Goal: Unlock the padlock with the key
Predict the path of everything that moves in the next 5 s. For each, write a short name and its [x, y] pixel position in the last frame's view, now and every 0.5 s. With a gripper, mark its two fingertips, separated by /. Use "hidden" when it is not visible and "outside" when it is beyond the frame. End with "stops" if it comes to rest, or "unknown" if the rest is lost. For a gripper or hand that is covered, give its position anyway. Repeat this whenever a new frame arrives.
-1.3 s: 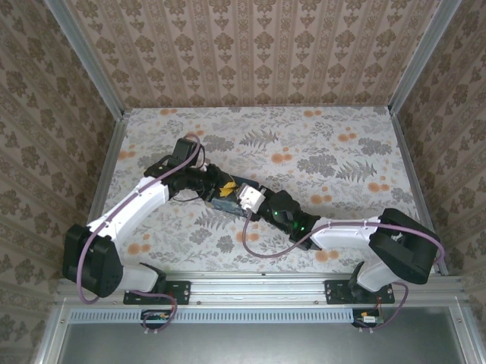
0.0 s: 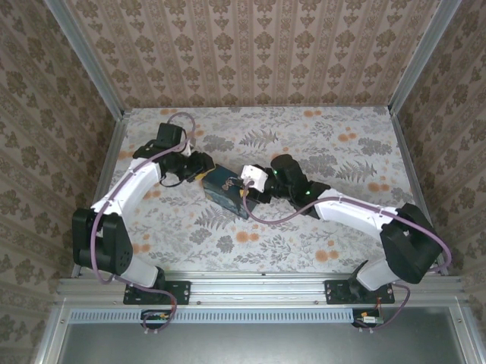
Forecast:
blue Starry Night tin box: [229, 191] [229, 191] [230, 190] [231, 189] [232, 192] [233, 192] [231, 191] [231, 191] [223, 186] [213, 182] [205, 184]
small black padlock: [238, 184] [236, 186] [235, 181] [239, 177] [236, 176] [254, 167] [309, 183] [319, 195] hidden hidden hidden
robot's left gripper: [205, 173]/[213, 168] [200, 171]/[209, 167] [201, 173]/[209, 170] [200, 172]/[209, 170] [208, 172]/[216, 169] [204, 173]/[212, 169] [200, 172]/[209, 169] [212, 200]/[222, 197] [221, 191]/[229, 188] [215, 177]/[224, 174] [199, 174]/[214, 167]
robot's right gripper: [242, 190]/[247, 174] [238, 191]/[240, 176] [237, 178]/[238, 173] [240, 177]/[241, 174] [237, 174]/[238, 174] [245, 162]/[245, 162] [309, 188]/[310, 188] [297, 174]/[304, 175] [247, 184]/[251, 184] [231, 188]/[235, 188] [250, 177]/[263, 176]

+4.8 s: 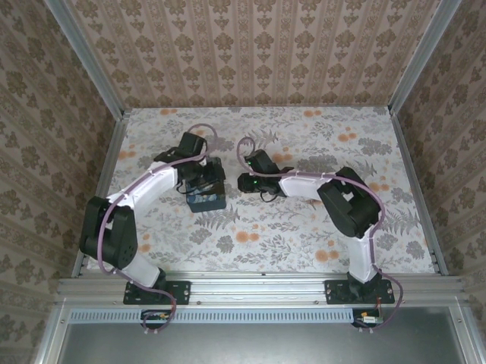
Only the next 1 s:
robot's left gripper: [213, 182]/[222, 178] [154, 172]/[181, 168] [148, 181]/[173, 180]
robot's right gripper: [241, 183]/[246, 183] [297, 152]/[324, 151] [334, 179]/[360, 183]

